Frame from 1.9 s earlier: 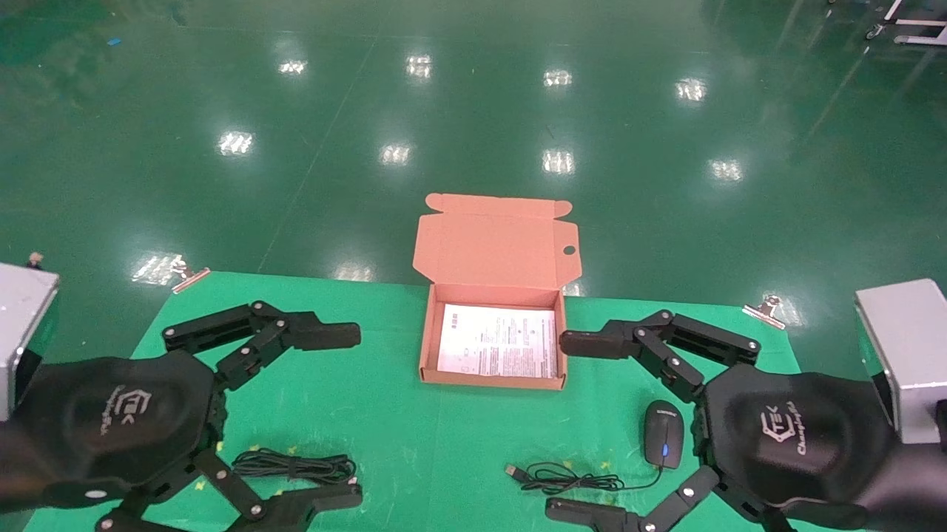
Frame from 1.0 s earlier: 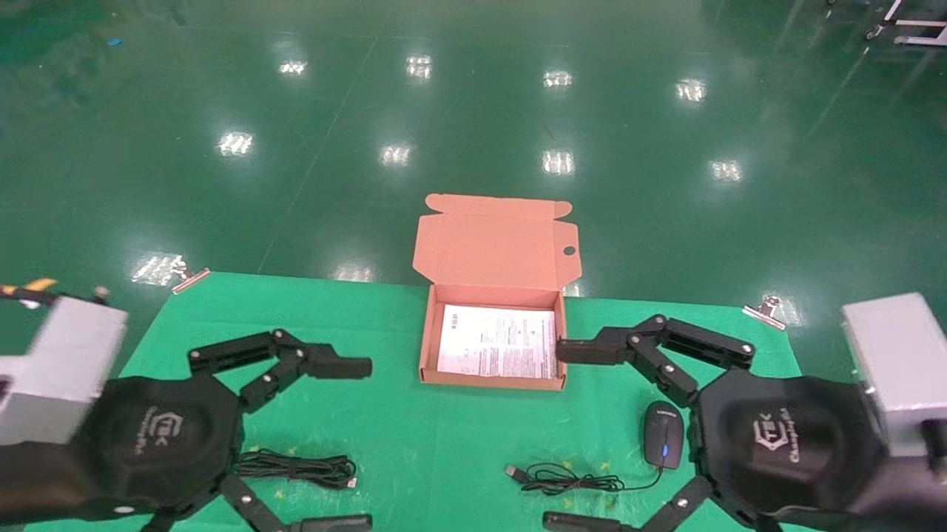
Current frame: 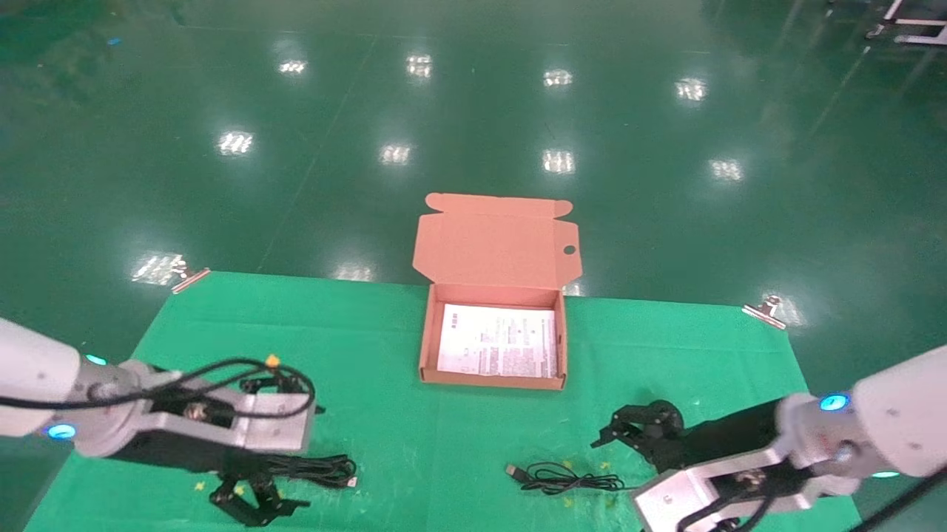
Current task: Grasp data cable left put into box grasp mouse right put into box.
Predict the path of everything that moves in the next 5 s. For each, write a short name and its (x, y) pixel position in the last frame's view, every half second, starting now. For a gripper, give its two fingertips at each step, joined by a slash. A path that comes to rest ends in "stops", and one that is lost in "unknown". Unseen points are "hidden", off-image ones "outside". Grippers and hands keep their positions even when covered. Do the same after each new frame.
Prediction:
bundled black data cable: (294, 467) (294, 467) (294, 467) (294, 467) (294, 467) (294, 467) (291, 448) (287, 423) (304, 340) (340, 215) (352, 156)
black wired mouse: (663, 434) (663, 434) (663, 434) (663, 434) (663, 434) (663, 434) (664, 429) (665, 422) (650, 342) (551, 222) (490, 176)
robot's left gripper: (303, 518)/(319, 442) (279, 515)/(297, 449) (285, 513)/(293, 452) (285, 496)/(290, 438) (286, 492)/(290, 437) (289, 485)/(292, 446) (292, 474)/(294, 458) (288, 453)/(289, 446) (296, 355)/(297, 349) (333, 229)/(333, 222) (344, 163)/(343, 156)
robot's right gripper: (640, 531)/(602, 459) (635, 525)/(600, 464) (609, 529)/(585, 466) (605, 514)/(587, 455) (605, 507)/(588, 451) (600, 501)/(587, 460) (594, 489)/(589, 472) (604, 466)/(602, 461) (642, 318)/(642, 314) (551, 135)/(552, 131) (477, 76)/(477, 71)

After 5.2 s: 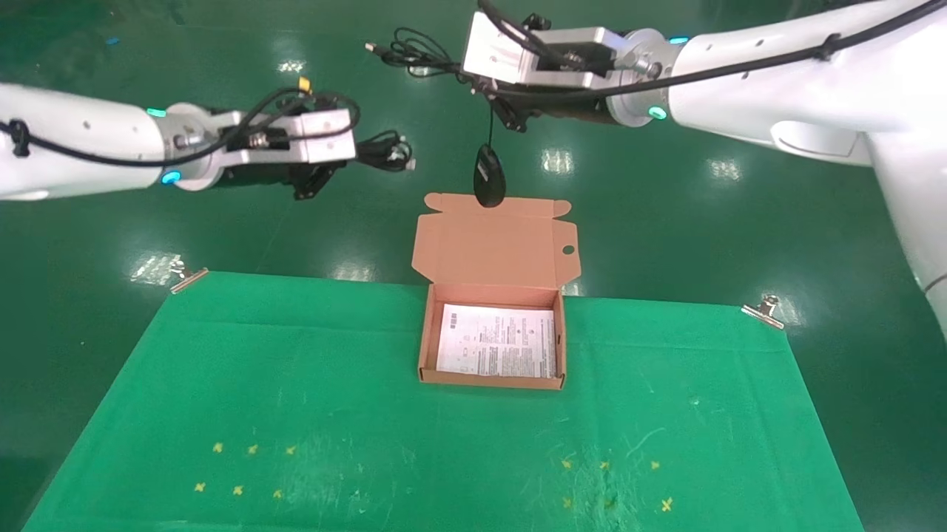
bundled black data cable: (349, 151) (312, 201) (291, 231) (295, 234) (298, 236) (339, 252) (440, 281) (473, 307) (480, 320) (477, 329) (475, 331)
black wired mouse: (488, 176) (480, 233) (476, 279) (477, 307) (479, 335) (486, 354) stops
robot's left gripper: (340, 169)/(339, 162) (307, 214)/(306, 207) (278, 242)/(278, 236) (277, 243)/(276, 237) (278, 244)/(277, 238) (330, 265)/(329, 260) (430, 285)/(431, 279) (468, 310)/(469, 305) (476, 325)/(476, 320) (471, 324)/(472, 313) (430, 249)/(427, 218)
robot's right gripper: (468, 84)/(469, 80) (459, 150)/(459, 146) (448, 224)/(449, 221) (456, 273)/(457, 270) (481, 292)/(482, 288) (501, 285)/(505, 274) (574, 275)/(587, 244) (633, 277)/(656, 229) (639, 278)/(666, 226) (639, 276)/(666, 224) (649, 230)/(676, 172)

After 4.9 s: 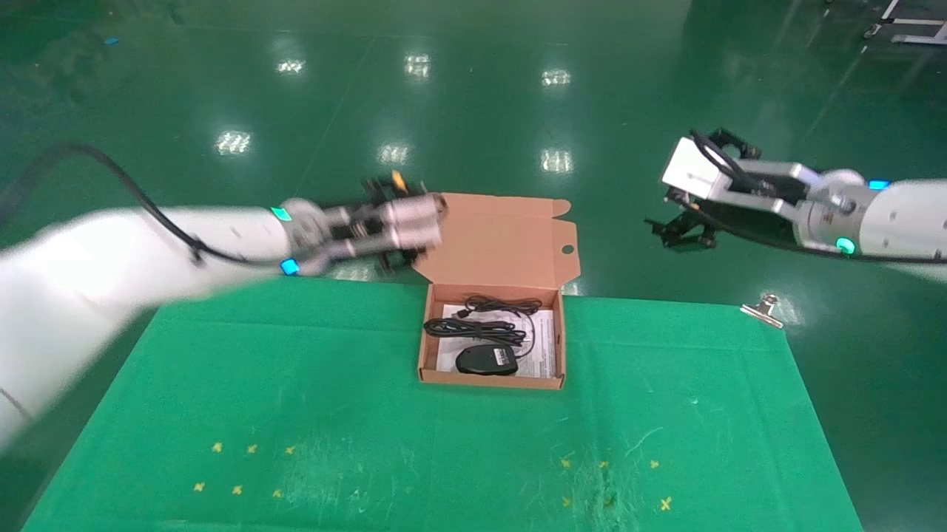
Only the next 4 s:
robot's left gripper: (439, 265)/(438, 239) (425, 263)/(414, 216) (437, 312)/(415, 256) (431, 343)/(407, 279) (390, 406)/(375, 311) (334, 497)/(340, 359) (341, 485)/(344, 353) (345, 479)/(346, 349) (346, 477)/(347, 349)
robot's right gripper: (647, 238)/(674, 181) (630, 263)/(657, 206) (585, 327)/(612, 271) (552, 378)/(576, 312) (553, 440)/(568, 344) (583, 496)/(584, 364) (579, 490)/(582, 363) stops

